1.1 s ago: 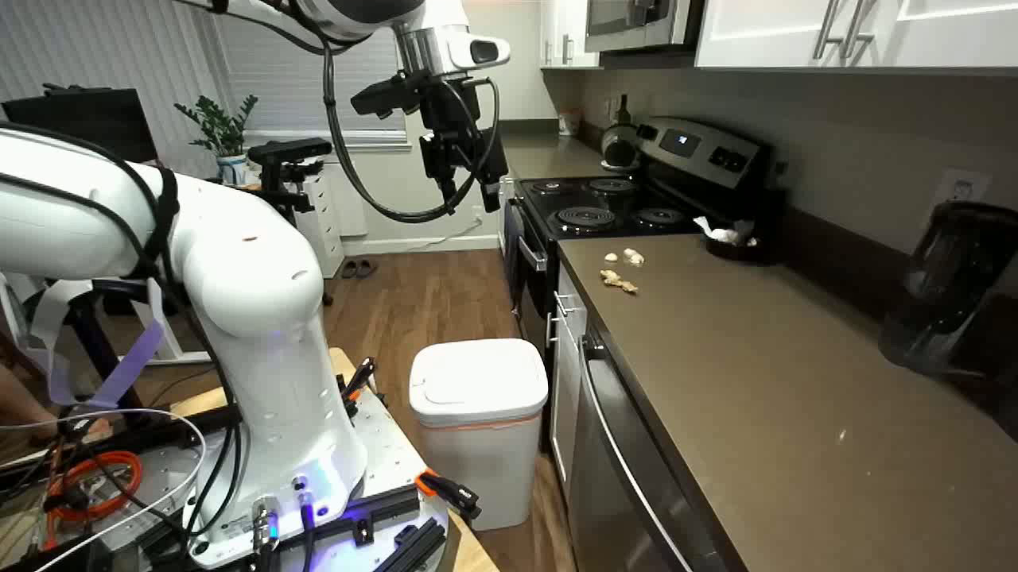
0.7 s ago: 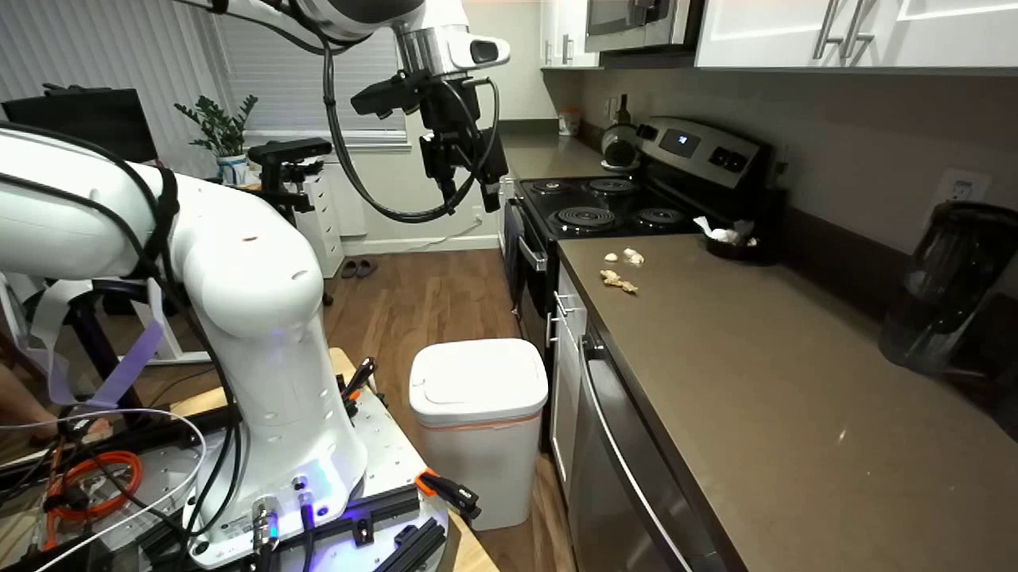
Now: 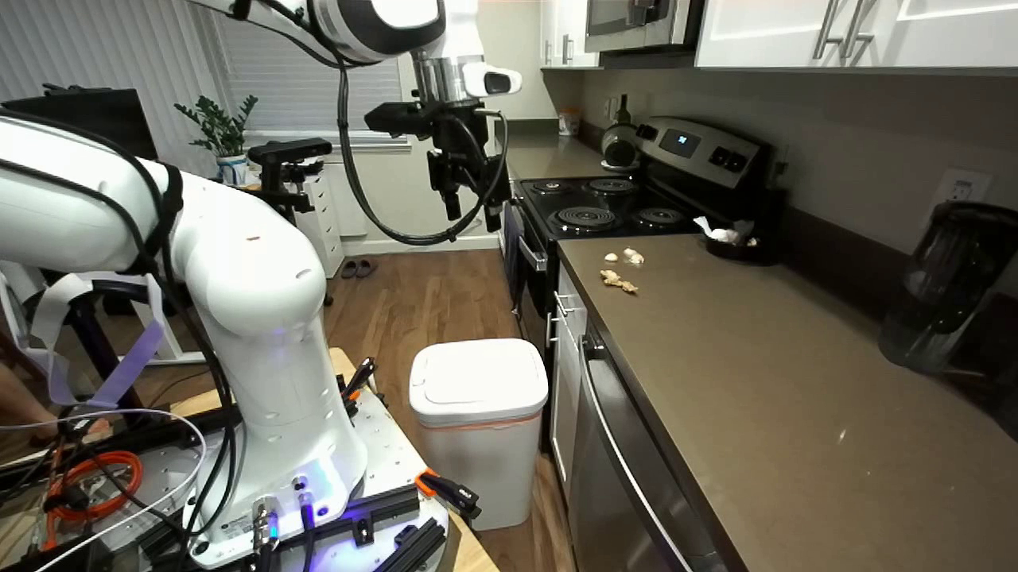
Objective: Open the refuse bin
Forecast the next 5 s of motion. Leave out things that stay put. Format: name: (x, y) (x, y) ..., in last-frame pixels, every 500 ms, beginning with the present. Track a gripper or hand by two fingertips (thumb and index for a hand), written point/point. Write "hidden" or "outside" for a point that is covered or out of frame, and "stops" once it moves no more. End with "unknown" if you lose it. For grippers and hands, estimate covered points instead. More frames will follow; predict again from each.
gripper: (493, 230)/(458, 220) (495, 263)/(462, 244) (471, 303)/(441, 280) (448, 319)/(419, 295) (427, 318)/(398, 296) (423, 321)/(392, 304) (405, 337)/(373, 324) (422, 360)/(391, 349) (435, 356)/(407, 345) (403, 352)/(389, 346) (392, 353)/(389, 353)

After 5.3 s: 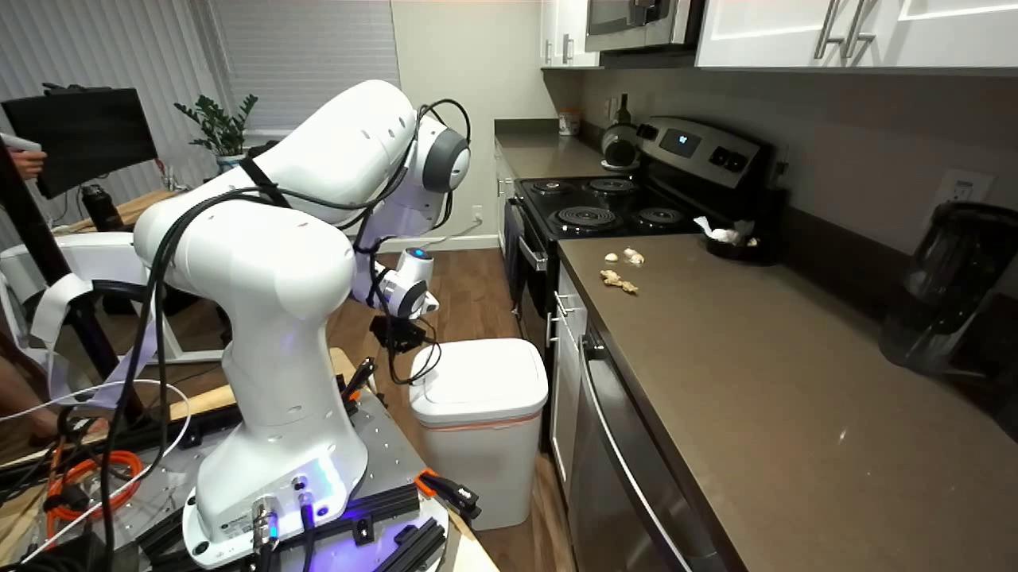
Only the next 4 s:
white bin lid: (479, 373) (479, 373) (479, 373) (479, 373) (478, 372) (480, 368) (496, 356) (512, 344) (523, 335)
human hand: (27, 151)/(44, 156) (29, 152)/(46, 157) (37, 154)/(56, 160) (45, 155)/(66, 161) (32, 145)/(51, 152) (21, 137)/(40, 145) outside outside outside
gripper: (393, 358)/(393, 358) (399, 365)/(399, 365) (405, 369)/(405, 369) (410, 372)/(410, 372) (417, 373)/(417, 373) (415, 372)/(415, 372) (423, 346)/(423, 345) (426, 315)/(426, 315) (436, 281)/(435, 281)

